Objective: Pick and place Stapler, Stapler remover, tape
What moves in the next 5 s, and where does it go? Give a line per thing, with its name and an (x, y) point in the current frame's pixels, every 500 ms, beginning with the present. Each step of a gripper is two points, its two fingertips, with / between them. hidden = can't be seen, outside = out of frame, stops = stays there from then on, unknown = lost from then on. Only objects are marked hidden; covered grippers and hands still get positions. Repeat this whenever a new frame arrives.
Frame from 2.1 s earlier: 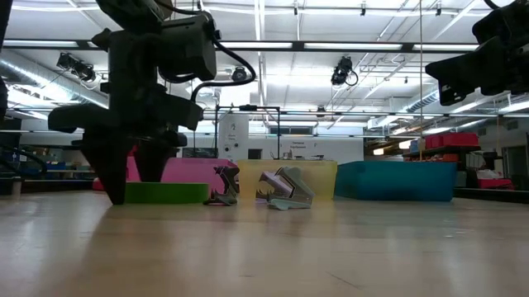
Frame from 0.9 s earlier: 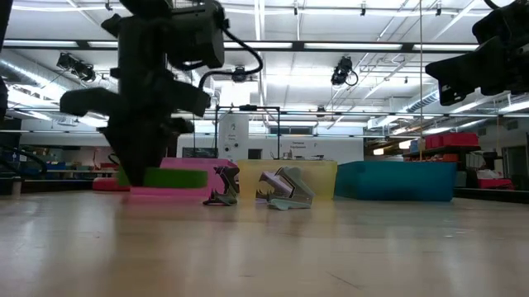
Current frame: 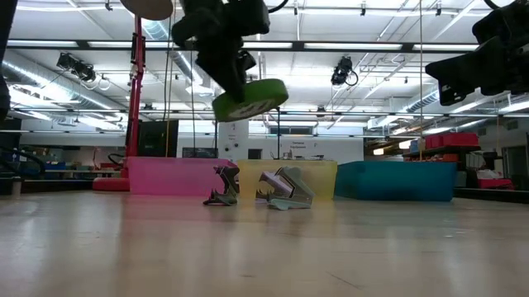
green tape roll: (250, 101) (288, 73) (306, 52) (309, 46) (310, 44) (312, 40) (313, 38) (316, 28) (321, 16) stops
robot's left gripper: (244, 104)/(239, 102) (290, 72)/(288, 70) (313, 40)/(312, 36) (313, 40)/(312, 36) (313, 40)/(312, 36) (316, 35)/(316, 30) (317, 31)/(316, 27) (321, 16)/(318, 10) (324, 2)/outside stops
robot's right gripper: (429, 69)/(427, 70) (429, 69)/(427, 70) (429, 69)/(427, 70) (426, 58)/(424, 59) (413, 44)/(413, 45) (415, 39)/(414, 49) (414, 26)/(415, 45) (398, 15)/(400, 32) (373, 5)/(376, 20) (343, 6)/(350, 18) (328, 16)/(336, 27)

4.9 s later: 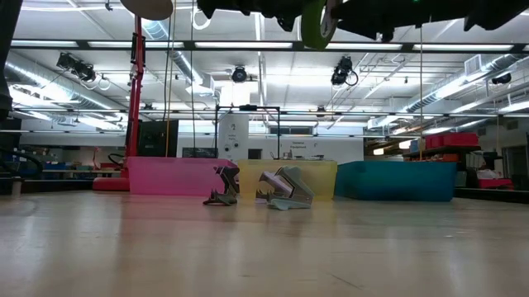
green tape roll: (321, 14) (321, 14) (321, 14) (321, 14) (321, 14) (321, 14) (322, 14) (322, 15) (322, 15) (323, 25) (326, 48)
robot's left gripper: outside outside outside outside outside outside (325, 2)/outside (326, 13)/outside (322, 9)/outside (299, 27)/(295, 13) (291, 40)/(290, 32)
robot's right gripper: (330, 12)/(337, 23) (322, 12)/(328, 23) (322, 10)/(326, 19) (322, 13)/(325, 19) (322, 14)/(325, 19) (322, 14)/(325, 19) (322, 14)/(325, 19) (322, 15)/(325, 20) (323, 18)/(326, 21) (325, 29)/(328, 32) (326, 51)/(330, 53)

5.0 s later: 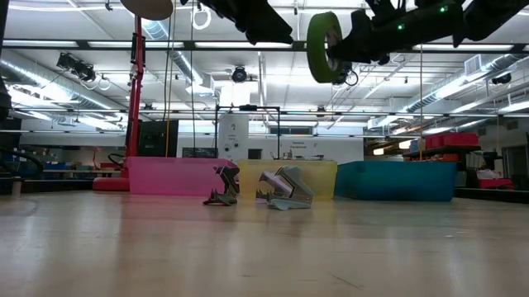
green tape roll: (326, 48) (332, 65) (338, 82) (345, 100) (362, 124) (375, 137) (378, 146) (375, 165) stops
robot's left gripper: (291, 40)/(290, 32) (290, 39)/(290, 36) (291, 37)/(291, 36) (289, 39)/(289, 39) (289, 39)/(289, 39) (289, 39)/(289, 39) (289, 40)/(289, 39) (289, 40)/(289, 39) (288, 41)/(288, 40) (280, 43)/(280, 42) (265, 73)/(258, 67)
robot's right gripper: (326, 51)/(330, 53) (328, 59)/(331, 61) (333, 78)/(337, 80) (349, 102)/(354, 102) (368, 127)/(374, 128) (381, 140)/(387, 140) (385, 144)/(394, 144) (377, 141)/(392, 140) (362, 131)/(374, 133) (349, 121)/(358, 125) (346, 118)/(353, 123)

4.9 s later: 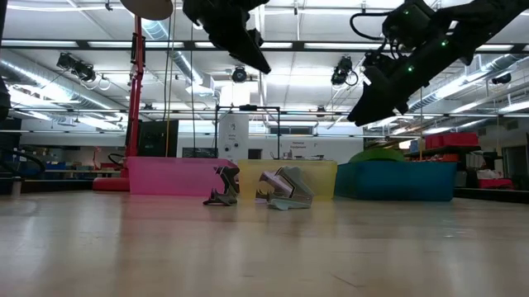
robot's left gripper: (267, 70)/(261, 65) (259, 69)/(248, 60) (250, 72)/(238, 62) (250, 75)/(238, 65) (255, 74)/(244, 63) (257, 74)/(248, 63) (260, 72)/(252, 62) stops
robot's right gripper: (347, 119)/(355, 123) (349, 104)/(346, 113) (350, 89)/(343, 97) (355, 88)/(351, 93) (386, 69)/(385, 69) (418, 51)/(418, 51) (427, 49)/(427, 49) (438, 39)/(437, 40) (431, 43)/(431, 43) (425, 52)/(425, 52) (423, 58)/(423, 58)

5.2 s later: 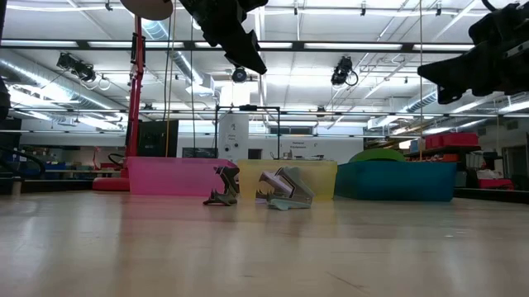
robot's left gripper: (263, 70)/(255, 60) (263, 70)/(255, 60) (262, 71)/(254, 60) (254, 71)/(243, 61) (227, 114)/(217, 109) (215, 156)/(204, 158) (214, 158)/(203, 163) (207, 165)/(194, 174) (205, 165)/(188, 179) (213, 156)/(195, 172) (223, 159)/(204, 177)

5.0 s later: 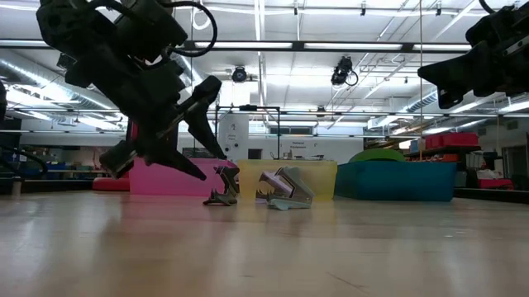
robot's left gripper: (223, 159)/(204, 177) (231, 153)/(214, 171) (231, 154)/(213, 172) (228, 161)/(215, 174) (223, 165)/(219, 169) (220, 168)/(220, 168) (223, 164)/(223, 164) (226, 161)/(226, 161) (224, 157)/(223, 158) (227, 149)/(212, 167) (227, 154)/(210, 172)

